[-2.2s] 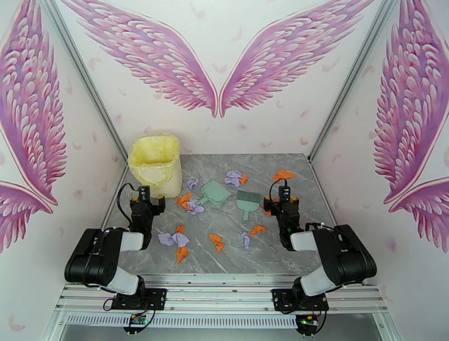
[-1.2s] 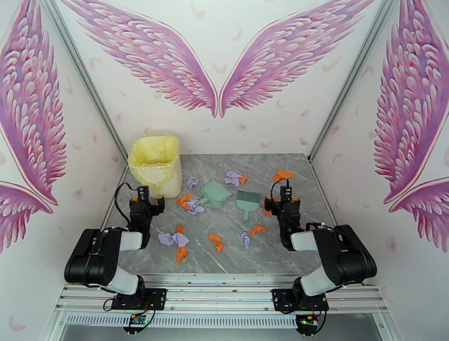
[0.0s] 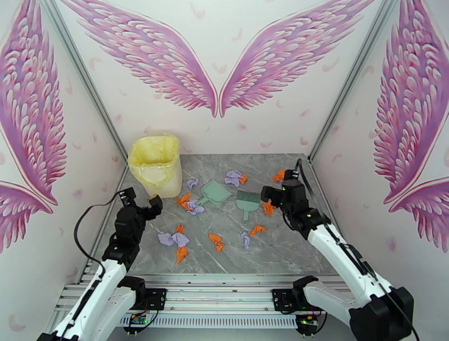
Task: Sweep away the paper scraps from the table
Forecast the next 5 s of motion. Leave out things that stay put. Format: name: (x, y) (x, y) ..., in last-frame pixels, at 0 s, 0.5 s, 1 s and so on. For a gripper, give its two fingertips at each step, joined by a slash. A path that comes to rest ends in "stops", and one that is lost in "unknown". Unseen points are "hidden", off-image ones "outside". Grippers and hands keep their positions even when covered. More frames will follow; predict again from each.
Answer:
green hand brush: (247, 204) (247, 204) (247, 204) (247, 204) (246, 203) (244, 196) (242, 192) (241, 192) (240, 193) (230, 191) (215, 189)
left gripper: (128, 200)/(154, 195) (134, 203)/(159, 199) (139, 206)/(164, 202) (141, 206)/(166, 203) (147, 206)/(171, 204) (174, 203)/(195, 207) (196, 200)/(213, 208) (212, 200)/(223, 206) (228, 199)/(234, 204) (226, 198)/(229, 203) (211, 198)/(215, 201)
right gripper: (264, 191)/(289, 191) (249, 205)/(270, 205) (236, 217)/(255, 217) (237, 218)/(254, 218) (243, 217)/(248, 217) (244, 209)/(249, 208) (244, 205)/(249, 204) (243, 208)/(247, 207) (241, 210)/(246, 209) (236, 212)/(241, 210) (227, 214)/(234, 210)

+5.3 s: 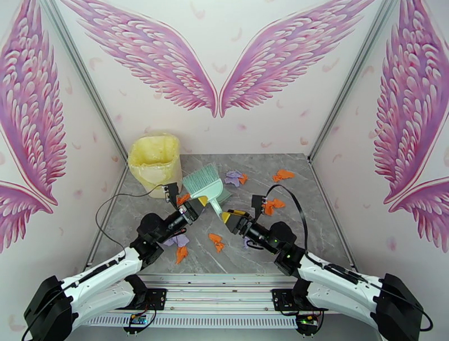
green hand brush: (206, 187) (199, 186) (199, 186) (199, 185) (201, 186) (203, 187) (215, 192) (234, 200) (254, 209) (258, 215) (253, 215)
left gripper: (203, 197)/(207, 201) (199, 196)/(203, 199) (201, 195)/(205, 198) (201, 196)/(205, 199) (198, 196)/(206, 200) (195, 196)/(207, 201) (193, 196)/(206, 203) (192, 196)/(205, 204) (191, 196)/(205, 205) (193, 199)/(205, 207) (196, 197)/(207, 205)
right gripper: (222, 215)/(230, 210) (217, 210)/(222, 206) (211, 203)/(215, 200) (210, 203)/(214, 199) (211, 202)/(215, 199) (212, 202)/(216, 198) (223, 205)/(227, 202) (240, 211)/(244, 209) (258, 218)/(262, 217) (262, 222)/(266, 222) (257, 222)/(261, 222)

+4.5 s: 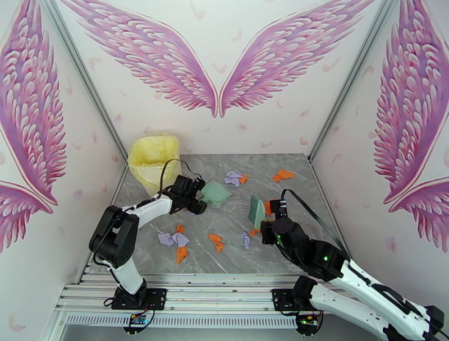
green hand brush: (258, 215) (253, 215) (251, 215) (250, 215) (248, 215) (246, 217) (244, 218) (243, 218) (245, 217) (248, 214) (251, 212)
green dustpan: (214, 194) (214, 194) (214, 194) (214, 194) (214, 194) (214, 194) (214, 194) (214, 194) (213, 192) (212, 187) (212, 183)
left gripper: (193, 199)/(205, 207) (196, 197)/(207, 205) (196, 198)/(207, 205) (197, 198)/(207, 204) (200, 200)/(205, 203) (201, 200)/(204, 203) (200, 201)/(203, 203) (200, 201)/(203, 203) (200, 199)/(202, 201) (199, 195)/(202, 198) (198, 192)/(202, 194)
right gripper: (262, 222)/(266, 222) (257, 222)/(261, 222) (255, 223)/(259, 222) (254, 223)/(258, 222) (252, 223)/(256, 222) (250, 224)/(254, 224) (248, 225)/(252, 225) (247, 225)/(251, 225) (249, 224)/(253, 223) (252, 221)/(256, 221) (255, 219)/(259, 218)

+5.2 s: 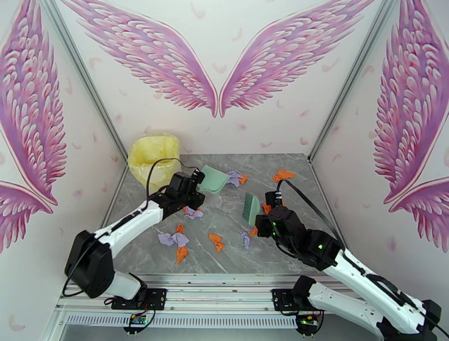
green hand brush: (253, 211) (224, 215) (214, 199) (203, 183) (206, 184) (217, 195) (220, 203) (196, 207) (197, 209) (222, 209) (221, 213)
green dustpan: (211, 181) (193, 175) (190, 179) (188, 182) stops
orange paper scrap: (188, 204) (188, 202) (188, 203) (188, 203) (188, 204) (189, 205) (188, 205) (187, 205) (192, 204) (216, 202) (229, 201)
purple paper scrap: (194, 213) (194, 211) (194, 211) (194, 211) (194, 211) (194, 211) (194, 211) hidden hidden hidden (240, 211)
left gripper: (198, 190)/(201, 193) (180, 192)/(184, 193) (177, 195)/(182, 196) (174, 199)/(179, 200) stops
right gripper: (256, 218)/(260, 218) (228, 218)/(229, 214) (219, 202)/(220, 197) (209, 185)/(210, 181) (211, 187)/(213, 182) (223, 196)/(224, 192) (227, 203)/(228, 199) (204, 207)/(205, 203) (205, 209)/(206, 205) (229, 209)/(230, 205) (229, 212)/(230, 208)

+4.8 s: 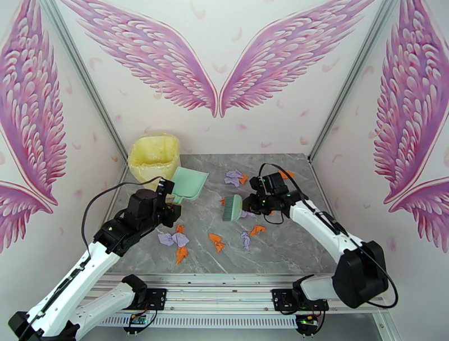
green hand brush: (235, 208) (201, 221) (177, 236) (181, 244) (210, 228) (219, 230) (222, 236) (230, 231) (237, 220) (262, 218) (278, 242)
purple paper scrap: (244, 212) hidden (250, 208) (250, 208) hidden hidden (253, 208) hidden hidden (253, 207) (255, 207)
small orange paper scrap: (180, 229) (180, 229) hidden (182, 227) (214, 214) (225, 209) (229, 208) stops
purple paper scrap: (166, 239) (166, 239) (166, 239) (166, 239) (197, 222) (213, 214) (220, 210) stops
purple paper scrap: (180, 239) (180, 239) (180, 239) hidden (220, 222) (227, 219) (234, 216) stops
orange paper scrap: (182, 255) (182, 255) (182, 255) (182, 255) (212, 241) (225, 236) (231, 234) hidden (246, 226) stops
orange paper scrap: (216, 242) (216, 242) (216, 242) (218, 243) (221, 245) (226, 243) (233, 239) (242, 235) (251, 231) (254, 229) (254, 229)
right gripper: (242, 208)/(243, 203) (210, 220)/(210, 215) (186, 233)/(186, 229) (188, 239)/(188, 235) (216, 225)/(216, 220) (227, 228)/(226, 224) (232, 235)/(230, 231) (236, 230)/(235, 226) (242, 222)/(241, 217) (265, 219)/(266, 215) (276, 237)/(281, 236)

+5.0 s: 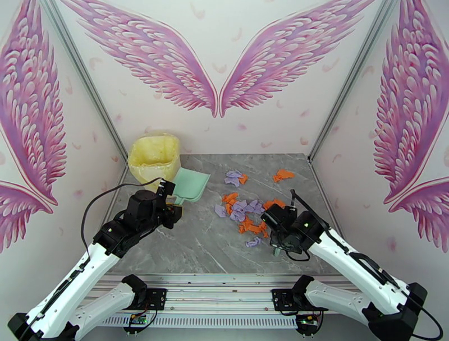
green hand brush: (278, 242) (269, 242) (268, 243) (262, 242) (256, 227) (258, 217) hidden hidden hidden hidden hidden
purple paper scrap: (255, 207) hidden hidden hidden hidden (252, 200) (252, 200) (252, 200) (251, 200) stops
orange paper scrap: (230, 199) (230, 199) (230, 199) (230, 199) (228, 197) (222, 192) stops
purple paper scrap: (240, 206) (240, 206) (240, 206) (240, 206) (238, 202) (235, 197) stops
small orange paper scrap: (229, 208) (229, 208) (229, 208) (229, 208) (227, 207) (223, 204) (222, 203) (222, 203) (221, 203) stops
purple paper scrap: (237, 215) (237, 215) (237, 215) (237, 215) (237, 211) (234, 206) (234, 205) (234, 205) (232, 205) (229, 206) (227, 206)
orange paper scrap: (246, 225) (246, 225) (245, 225) (245, 226) (243, 221) (239, 215) (239, 213) (239, 213) (237, 213) stops
orange paper scrap: (254, 229) (254, 229) (253, 229) (252, 228) (248, 220) (246, 213) stops
purple paper scrap: (254, 242) (254, 242) (254, 242) (253, 242) (246, 230) (245, 223) stops
orange paper scrap: (263, 229) hidden hidden hidden hidden (250, 206) (250, 206) (250, 206) (248, 206) (246, 206) (244, 206)
orange paper scrap: (273, 206) hidden hidden hidden (273, 206) (273, 206) (273, 206) (273, 206) (269, 207) (264, 207) (260, 208)
right gripper: (276, 237)/(281, 236) (269, 235)/(273, 236) (268, 235)/(272, 237) (263, 232)/(267, 234) (258, 219)/(263, 221) (261, 211)/(266, 213) (267, 197)/(271, 198) (269, 194)/(273, 193) (268, 186)/(272, 185) (266, 176)/(270, 175) (265, 166)/(269, 165)

